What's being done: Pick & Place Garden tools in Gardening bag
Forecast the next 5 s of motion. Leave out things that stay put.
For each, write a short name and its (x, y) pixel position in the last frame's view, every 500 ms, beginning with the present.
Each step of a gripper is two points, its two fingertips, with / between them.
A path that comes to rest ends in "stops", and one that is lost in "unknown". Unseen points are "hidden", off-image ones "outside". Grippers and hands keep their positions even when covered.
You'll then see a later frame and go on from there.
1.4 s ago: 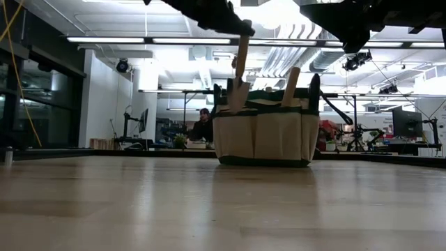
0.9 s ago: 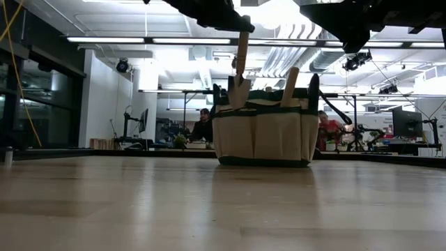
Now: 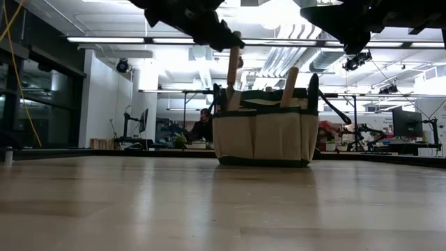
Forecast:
wooden-handled garden trowel: (231, 79) (232, 92) (233, 105) (227, 109) (223, 111) (222, 110) (222, 112) (220, 117) stops
wooden-handled garden tool: (283, 111) (281, 111) (277, 112) (269, 112) (265, 113) stops
robot's left gripper: (241, 44)/(239, 43) (249, 59)/(247, 57) (244, 70)/(242, 69) (236, 79)/(234, 77) (235, 84)/(232, 79) (236, 75)/(233, 69) (231, 69)/(231, 66) (231, 67)/(231, 67) (228, 73)/(228, 73) (232, 69)/(232, 69) (223, 73)/(223, 73)
robot's right gripper: outside/(301, 11) outside/(301, 13) outside/(301, 13) outside/(301, 14) outside/(301, 16) outside/(301, 16) outside/(300, 20) stops

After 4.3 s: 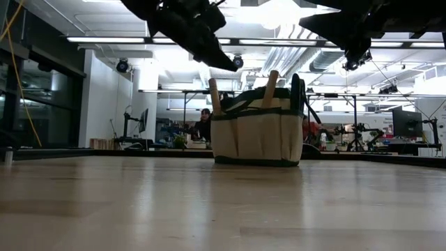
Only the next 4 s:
robot's left gripper: (234, 68)/(234, 68) (227, 59)/(227, 59) (208, 68)/(208, 68) (171, 28)/(171, 28) (140, 44)/(140, 44) (128, 64)/(128, 64) (125, 81)/(125, 81) (122, 61)/(122, 61) (91, 26)/(91, 26)
robot's right gripper: outside/(300, 20) outside/(300, 22) (317, 10)/(322, 27) (357, 24)/(351, 48) (343, 10)/(335, 32) (350, 41)/(339, 61) (351, 57)/(342, 73) stops

